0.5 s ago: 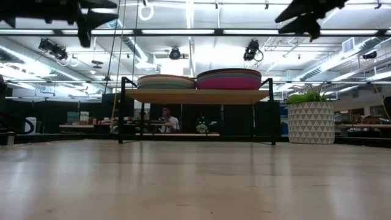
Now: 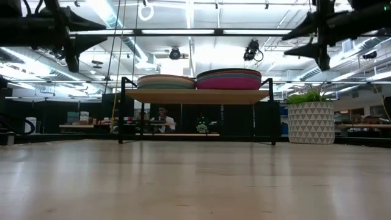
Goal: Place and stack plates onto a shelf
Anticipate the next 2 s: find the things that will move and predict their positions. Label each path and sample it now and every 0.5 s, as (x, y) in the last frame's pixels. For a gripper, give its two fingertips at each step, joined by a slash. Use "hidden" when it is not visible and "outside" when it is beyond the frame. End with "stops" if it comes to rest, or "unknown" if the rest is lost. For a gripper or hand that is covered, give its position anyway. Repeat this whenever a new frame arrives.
robot's left gripper: (108, 37)/(106, 28) (107, 55)/(107, 47) (104, 70)/(105, 62) (104, 70)/(104, 67) (104, 70)/(104, 67)
robot's right gripper: (281, 40)/(284, 53) (292, 59)/(293, 69) (294, 70)/(294, 80) (294, 74)/(294, 80) (294, 74)/(294, 80)

